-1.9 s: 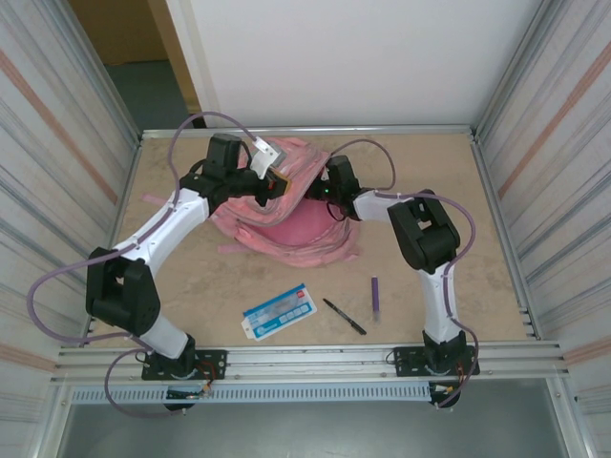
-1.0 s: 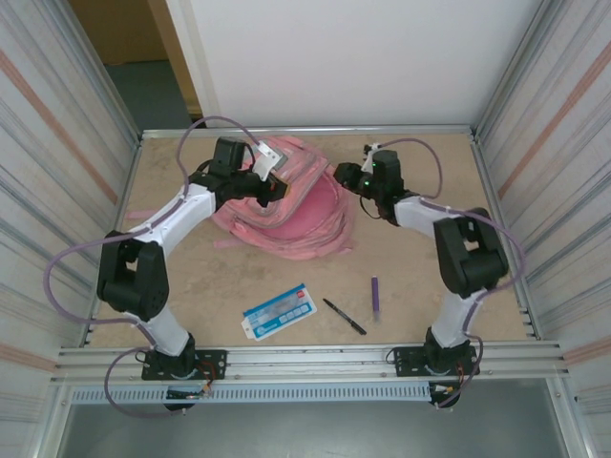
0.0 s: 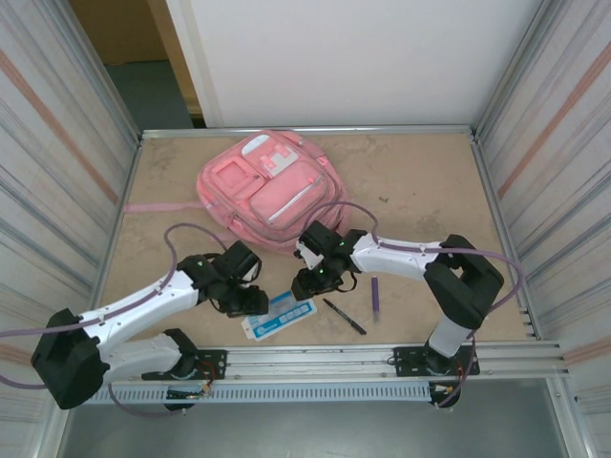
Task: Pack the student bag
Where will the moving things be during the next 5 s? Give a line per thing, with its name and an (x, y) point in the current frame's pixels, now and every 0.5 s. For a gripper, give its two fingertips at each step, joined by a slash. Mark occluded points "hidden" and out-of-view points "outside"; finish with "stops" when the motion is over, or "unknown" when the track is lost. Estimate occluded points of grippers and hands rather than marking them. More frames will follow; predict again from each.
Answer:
pink backpack: (274, 192) (274, 192) (274, 192) (274, 192) (274, 192) (274, 192) (274, 192) (272, 190) (291, 208) stops
blue and white stationery pack: (279, 312) (279, 312) (279, 313) (294, 287) (333, 223) (378, 218) (393, 219) (382, 224) (326, 216) (285, 221) (287, 214)
robot's left gripper: (255, 312)/(267, 311) (258, 328)/(264, 327) (257, 328)/(263, 326) (256, 320)/(265, 317) (255, 239)/(273, 245) (300, 208)/(314, 221) (298, 204)/(311, 215) (304, 205)/(304, 205) (297, 177)/(297, 177) stops
robot's right gripper: (296, 298)/(309, 294) (297, 292)/(310, 289) (291, 294)/(300, 294) (291, 292)/(291, 292) (354, 216)/(354, 217) (414, 215)/(414, 216) (415, 221)/(415, 221) (397, 225)/(397, 225) (345, 213)/(346, 213) (302, 215)/(303, 216) (297, 199)/(303, 203)

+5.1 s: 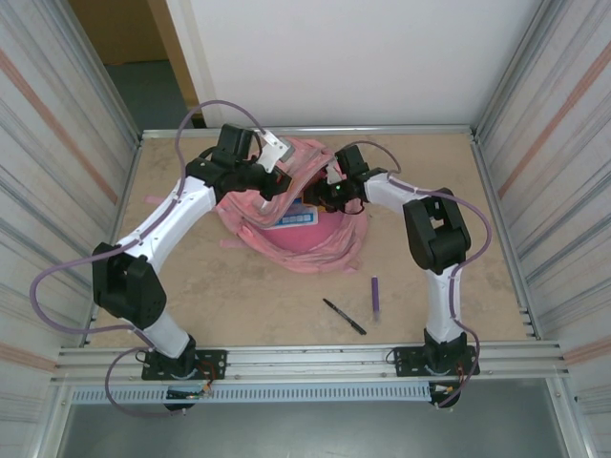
pink backpack: (292, 207) (304, 210) (316, 214) (314, 211) (305, 205) (295, 198) (293, 194) (271, 203) (267, 206) stops
blue and white stationery pack: (287, 213) (300, 216) (313, 219) (313, 217) hidden hidden hidden hidden hidden hidden hidden
robot's left gripper: (293, 179)/(294, 179) (294, 180)/(294, 181) (297, 182)/(298, 182) (300, 183)/(301, 184) (274, 201)/(292, 202) (223, 207)/(245, 201) (246, 201)/(248, 200) (269, 250)/(280, 248) (223, 252)/(238, 240) (236, 239)/(236, 239) (240, 240)/(240, 240)
robot's right gripper: (302, 201)/(309, 205) (323, 196)/(334, 198) (331, 208)/(342, 209) (311, 215)/(323, 206) (333, 206)/(348, 197) (318, 237)/(333, 230) (316, 233)/(331, 230) (329, 194)/(342, 194) (315, 214)/(329, 211) (256, 256)/(270, 253) (247, 255)/(261, 259)

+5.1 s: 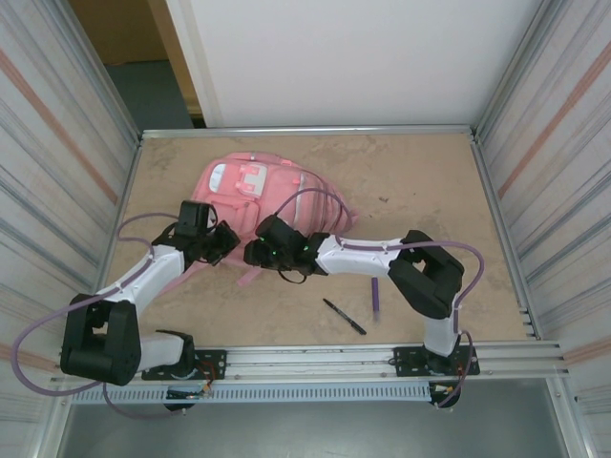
pink backpack: (270, 209) (271, 210) (272, 211) (272, 211) (272, 212) (278, 211) (283, 205) (284, 216) (284, 217) (287, 210) (292, 196)
robot's left gripper: (240, 240)/(240, 240) (244, 242)/(244, 242) (246, 243)/(246, 242) (247, 241)/(247, 241) (246, 242)/(246, 242) (239, 235)/(239, 235) (229, 193)/(232, 189) (224, 226)/(233, 215) (248, 239)/(248, 239) (240, 228)/(240, 228) (225, 203)/(231, 194)
robot's right gripper: (247, 255)/(262, 258) (249, 258)/(262, 246) (269, 265)/(271, 248) (252, 256)/(252, 241) (255, 251)/(255, 250) (274, 260)/(274, 259) (268, 250)/(268, 250) (255, 260)/(255, 260) (250, 261)/(250, 260) (268, 264)/(268, 263) (279, 273)/(279, 273)

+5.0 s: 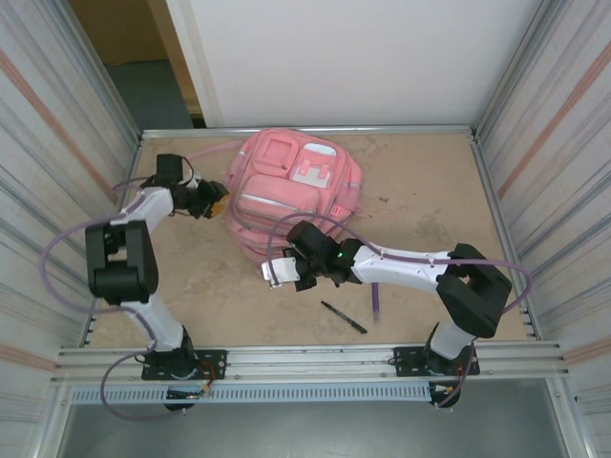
robot's left gripper: (225, 203)/(231, 194) (228, 220)/(237, 211) (250, 218)/(250, 218) (263, 229)/(263, 229) (269, 230)/(269, 230) (270, 230)/(270, 230) (270, 230)/(270, 230) (249, 228)/(249, 228) (219, 194)/(224, 183) (240, 231)/(250, 221) (244, 234)/(253, 224)
robot's right gripper: (279, 273)/(279, 273) (262, 260)/(263, 254) (269, 250)/(274, 245) (292, 224)/(298, 221) (288, 241)/(296, 241) (284, 242)/(296, 243) (287, 246)/(288, 246) (326, 228)/(326, 228) (292, 230)/(293, 230) (267, 238)/(267, 238) (258, 246)/(258, 246)

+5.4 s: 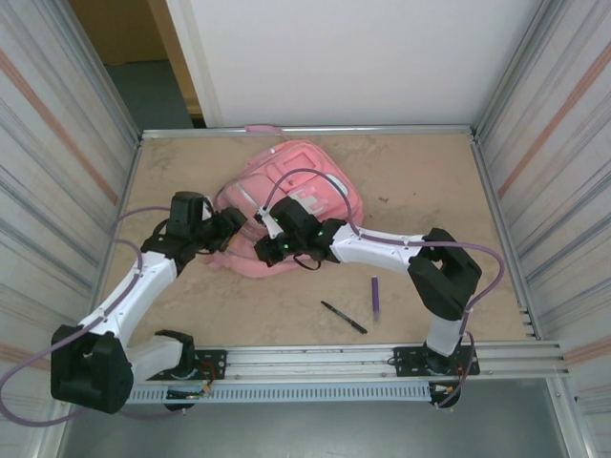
pink backpack: (285, 208) (285, 210) (284, 211) (283, 213) (280, 215) (277, 217) (281, 219) (291, 221) (289, 224) stops
robot's left gripper: (239, 230)/(247, 219) (243, 236)/(252, 224) (242, 247)/(250, 236) (240, 239)/(240, 238) (237, 247)/(244, 237) (223, 233)/(233, 222) (233, 231)/(240, 224) (254, 224)/(254, 224) (254, 223)/(254, 222) (257, 230)/(257, 229) (252, 231)/(253, 230)
robot's right gripper: (255, 251)/(255, 251) (255, 258)/(255, 258) (250, 257)/(251, 257) (278, 256)/(278, 256) (320, 240)/(328, 238) (329, 228)/(341, 223) (336, 234)/(349, 229) (297, 242)/(307, 233) (292, 245)/(302, 236) (290, 257)/(301, 247) (295, 256)/(306, 246)

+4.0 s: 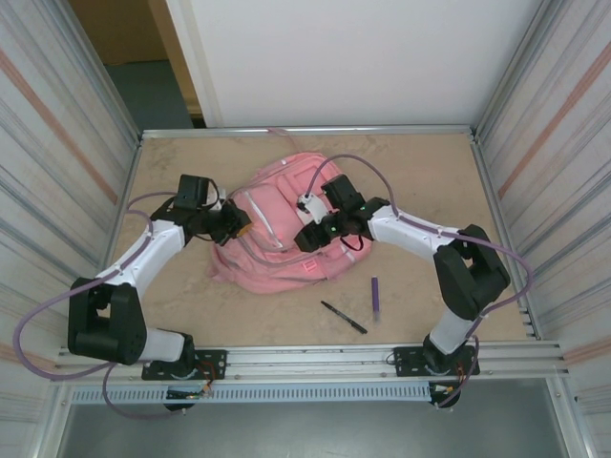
robot's left gripper: (254, 223)/(254, 222) (257, 230)/(258, 229) (253, 231)/(253, 230) (251, 231)/(251, 230) (247, 231)/(248, 230) (247, 232)/(248, 230) (251, 234)/(252, 232) (251, 237)/(252, 235) (250, 238)/(250, 236) (249, 240)/(250, 238) (252, 243)/(254, 241)
robot's right gripper: (294, 243)/(303, 234) (293, 255)/(304, 245) (294, 254)/(305, 243) (288, 266)/(300, 256) (273, 272)/(281, 263) (258, 278)/(264, 271) (270, 258)/(283, 250) (262, 270)/(276, 268) (257, 271)/(258, 270) (240, 279)/(252, 273) (280, 271)/(287, 253)

